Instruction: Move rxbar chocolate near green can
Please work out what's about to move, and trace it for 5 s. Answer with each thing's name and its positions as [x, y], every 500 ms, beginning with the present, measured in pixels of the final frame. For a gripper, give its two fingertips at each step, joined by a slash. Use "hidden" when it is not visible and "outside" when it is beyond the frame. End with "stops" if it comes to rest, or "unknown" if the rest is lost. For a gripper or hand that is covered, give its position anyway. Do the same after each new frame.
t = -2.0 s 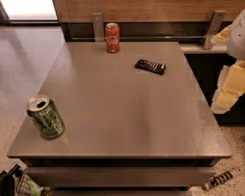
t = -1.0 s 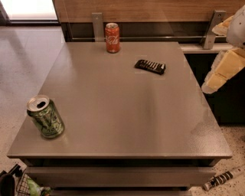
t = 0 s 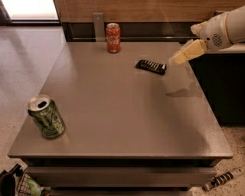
white gripper with yellow fingers: [171, 62]/[191, 28] [163, 64]/[183, 35] [160, 67]/[180, 41] [158, 68]/[176, 44] [157, 71]/[173, 48] [152, 76]/[169, 52] [145, 79]/[164, 55] [144, 78]/[161, 56] [144, 75]/[155, 58] [145, 69]/[152, 59] [145, 67]/[151, 60]

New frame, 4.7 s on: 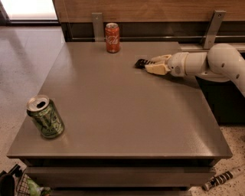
black rxbar chocolate bar: [150, 67] [150, 67] [153, 60] [157, 51] [161, 41] [157, 44] [148, 51] [133, 58] [113, 70] [101, 78] [100, 87]
white gripper with yellow fingers: [145, 67]/[151, 60] [145, 67]/[151, 60] [148, 61]/[154, 53] [151, 51]/[157, 43] [154, 41]/[161, 34] [150, 44]/[157, 35] [142, 51]/[150, 41] [128, 59]/[136, 48] [108, 72]/[114, 59] [96, 82]/[101, 67] [95, 91]/[100, 76]

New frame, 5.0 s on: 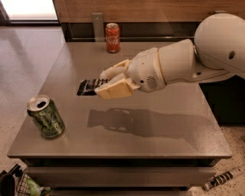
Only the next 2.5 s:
black rxbar chocolate bar: [100, 87] [92, 105] [85, 117] [82, 123] [82, 126] [83, 129]
white gripper with yellow fingers: [95, 91]/[100, 76] [87, 109]/[92, 95] [80, 121]/[85, 106] [76, 128]/[81, 111] [75, 131]/[81, 110] [74, 134]/[82, 109]

